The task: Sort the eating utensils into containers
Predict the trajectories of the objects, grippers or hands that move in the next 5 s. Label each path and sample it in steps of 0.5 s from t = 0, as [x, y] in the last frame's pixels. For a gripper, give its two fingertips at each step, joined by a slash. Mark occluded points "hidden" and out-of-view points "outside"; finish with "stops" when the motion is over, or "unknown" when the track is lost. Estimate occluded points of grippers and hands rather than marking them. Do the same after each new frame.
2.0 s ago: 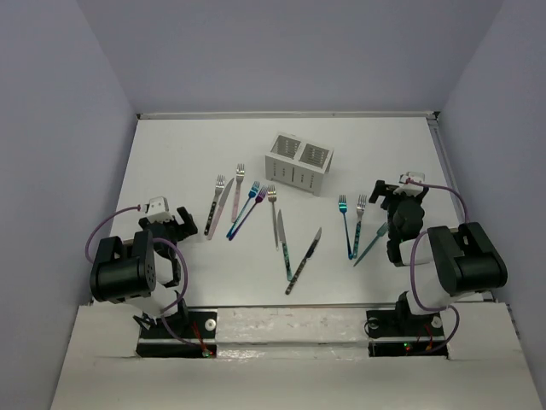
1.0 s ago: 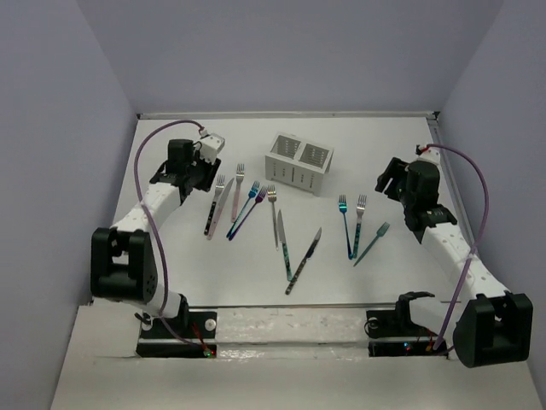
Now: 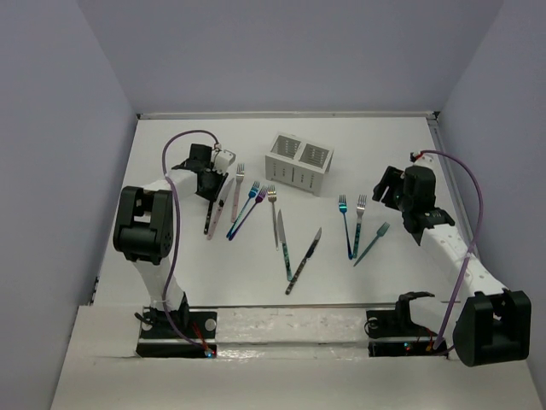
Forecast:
black-handled fork: [212, 204] [205, 205] [225, 101] [286, 95] [294, 114] [292, 138] [299, 141] stops
teal plastic fork: [372, 243] [372, 243] [372, 243] [372, 243] [372, 243] [372, 243] [372, 243] [372, 243] [371, 237] [383, 166] [306, 129]
left gripper: [214, 184]/[225, 180] [212, 190]/[218, 190] [224, 94]/[229, 94] [285, 88]/[291, 90] [295, 108]/[300, 110] [290, 134]/[295, 137] [284, 124]/[293, 130] [235, 100]/[247, 107] [196, 126]/[207, 129] [189, 158]/[199, 160] [194, 172]/[206, 174]
right gripper: [374, 199]/[387, 205] [373, 202]/[386, 208] [372, 200]/[385, 206] [374, 200]/[387, 207] [376, 207]/[389, 215] [375, 219]/[388, 228] [372, 226]/[386, 237] [373, 228]/[383, 237] [372, 229]/[377, 233] [381, 163]/[386, 166] [303, 126]/[309, 127]

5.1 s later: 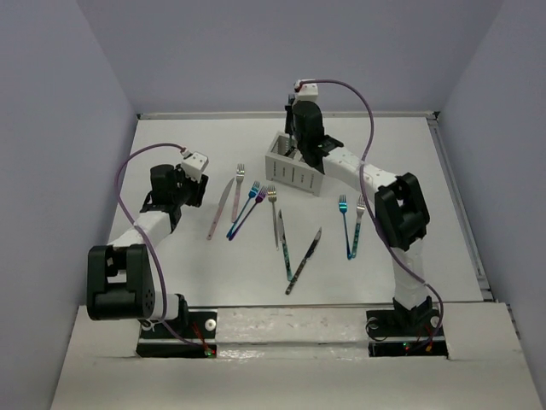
teal plastic fork: [291, 122] [285, 134] [280, 143] stops
pink-handled fork: [237, 192] [237, 192] [237, 192] [237, 192] [236, 192] [234, 187] [242, 146] [270, 107] [291, 123] [294, 137] [299, 143]
pink-handled knife: [220, 208] [220, 208] [220, 208] [220, 208] [217, 206] [211, 203] [209, 204] [209, 204] hidden hidden hidden
left gripper: [195, 174]/[207, 177] [207, 181]/[219, 185] [221, 180]/[233, 184] [234, 168]/[247, 169] [238, 172]/[248, 172] [238, 173]/[243, 175] [243, 136]/[248, 139] [270, 101]/[274, 104] [292, 118]/[296, 121] [288, 134]/[294, 138] [281, 134]/[289, 140]
right gripper: [288, 119]/[293, 119] [282, 129]/[291, 130] [284, 137]/[296, 140] [303, 151]/[317, 156] [312, 170]/[325, 174] [316, 173]/[329, 177] [322, 176]/[335, 180] [332, 184]/[346, 189] [341, 197]/[355, 203] [344, 209]/[361, 216] [346, 219]/[364, 226]

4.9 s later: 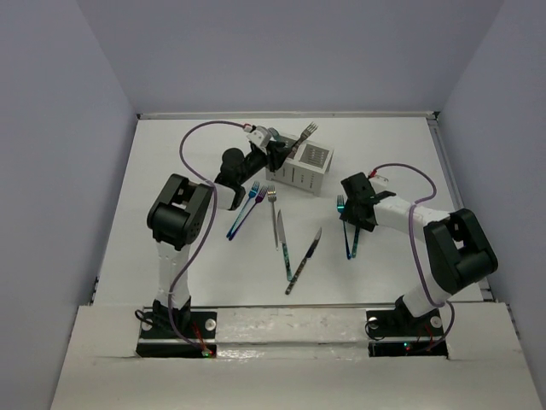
green-handled silver fork: [358, 225] [356, 223] [372, 138] [308, 97] [284, 123] [278, 139] stops
metallic blue fork: [344, 226] [334, 225] [330, 224] [330, 224] [330, 224] [330, 224] [330, 224] [330, 224] [331, 224] [348, 225] [359, 146]
left gripper: [283, 143]/[291, 149] [274, 108]/[284, 115] [200, 123]/[211, 126] [187, 170]/[199, 173] [188, 177]/[200, 179] stops
right gripper: [344, 219]/[365, 227] [353, 220]/[359, 223] [364, 149]/[370, 152] [303, 105]/[309, 106] [281, 128]/[288, 128] [284, 151]/[295, 153] [317, 179]/[330, 186] [320, 211]/[336, 218] [331, 216]/[339, 219] [348, 215]/[354, 217] [356, 150]/[362, 153]

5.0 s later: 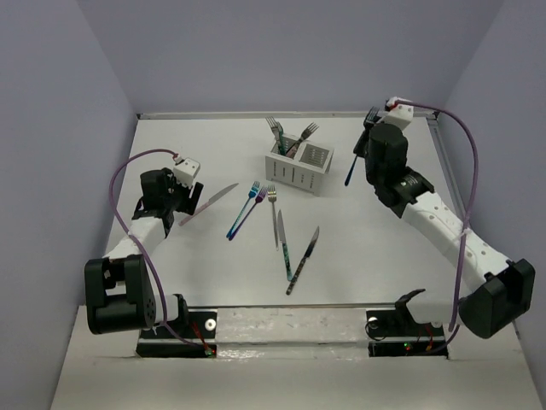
pink-handled knife: [209, 204] [209, 204] [209, 204] [209, 204] [208, 202] [207, 193] [207, 159] [222, 150] [222, 144] [224, 138] [225, 138]
metallic blue fork: [359, 146] [296, 93] [289, 126] [282, 135] [282, 135] [282, 135] [282, 135] hidden hidden hidden hidden
left gripper: [189, 181]/[201, 184] [189, 181]/[201, 184] [189, 183]/[202, 186] [193, 179]/[206, 184] [196, 192]/[204, 196] [198, 196]/[203, 199] [199, 166]/[205, 169] [216, 155]/[221, 159] [216, 150]/[221, 153] [216, 147]/[221, 149] [216, 145]/[223, 150]
right gripper: [356, 150]/[362, 153] [290, 104]/[296, 105] [285, 131]/[291, 132] [283, 142]/[294, 145] [290, 147]/[302, 151] [294, 152]/[308, 157] [274, 151]/[290, 156] [218, 132]/[235, 147] [222, 137]/[237, 151] [225, 140]/[236, 153] [219, 140]/[229, 150]

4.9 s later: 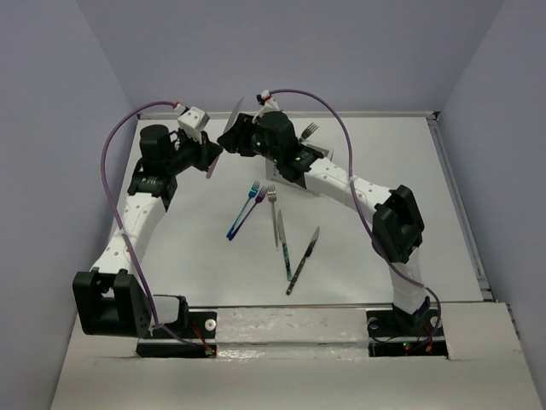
pink-handled knife: [224, 138] [239, 137] [318, 123] [327, 137] [329, 143] stops
left gripper: [217, 147]/[222, 149] [211, 141]/[227, 154] [210, 167]/[222, 160] [209, 174]/[223, 172] [209, 174]/[224, 173] [208, 176]/[222, 176] [198, 187]/[213, 189] [191, 194]/[205, 197] stops
right gripper: [218, 139]/[229, 151] [234, 139]/[241, 144] [310, 126]/[316, 132] [317, 148]/[323, 152] [314, 155]/[326, 160] [318, 161]/[332, 167] [314, 191]/[328, 195] [298, 222]/[314, 224] [287, 246]/[312, 248] [294, 261]/[317, 262] [308, 262]/[315, 262]

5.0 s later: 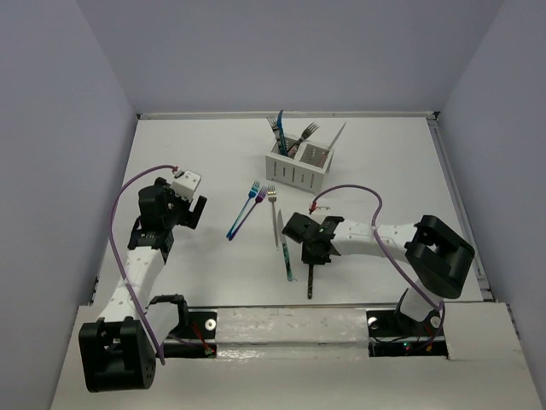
black-handled knife: [311, 261] [320, 253] [330, 240] [347, 196] [331, 110] [320, 127] [317, 140] stops
green-handled knife: [284, 245] [284, 245] [284, 245] [284, 245] [284, 245] [284, 245] [284, 245] [284, 245] [284, 245] [286, 244] [295, 243]
right gripper: [308, 262]/[315, 262] [317, 255]/[323, 255] [326, 243]/[332, 244] [342, 203]/[347, 207] [323, 122]/[329, 125] [314, 136]/[320, 137] [305, 152]/[321, 155] [276, 204]/[292, 204] [271, 241]/[290, 238] [281, 250]/[295, 248] [293, 250]/[300, 248]

